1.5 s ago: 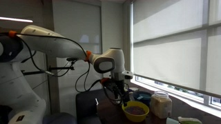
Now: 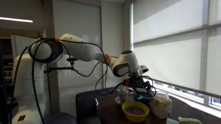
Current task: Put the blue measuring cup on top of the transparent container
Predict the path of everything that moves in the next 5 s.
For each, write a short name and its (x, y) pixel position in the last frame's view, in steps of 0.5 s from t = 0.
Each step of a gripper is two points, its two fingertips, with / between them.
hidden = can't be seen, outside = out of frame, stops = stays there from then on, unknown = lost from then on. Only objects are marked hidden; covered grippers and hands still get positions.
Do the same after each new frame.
blue measuring cup: (145, 97) (145, 97) (145, 97) (145, 98) (145, 98) (146, 90) (145, 74) (154, 74) (157, 78) (158, 84) (161, 89)
gripper: (148, 92)/(137, 91) (148, 95)/(138, 93) (145, 96)/(137, 94) (143, 98)/(137, 96) (142, 98)/(140, 97) (145, 90)/(143, 89) (145, 75)/(142, 74) (155, 70)/(151, 71) (158, 74)/(154, 75) (160, 81)/(156, 81) (162, 86)/(158, 86)

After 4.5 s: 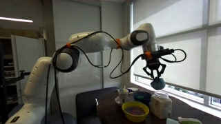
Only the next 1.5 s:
blue measuring cup: (158, 84) (160, 89) (161, 90) (161, 91)
gripper: (159, 80)/(155, 81) (162, 86)/(158, 86) (163, 87)/(158, 88) (164, 84)/(153, 85)

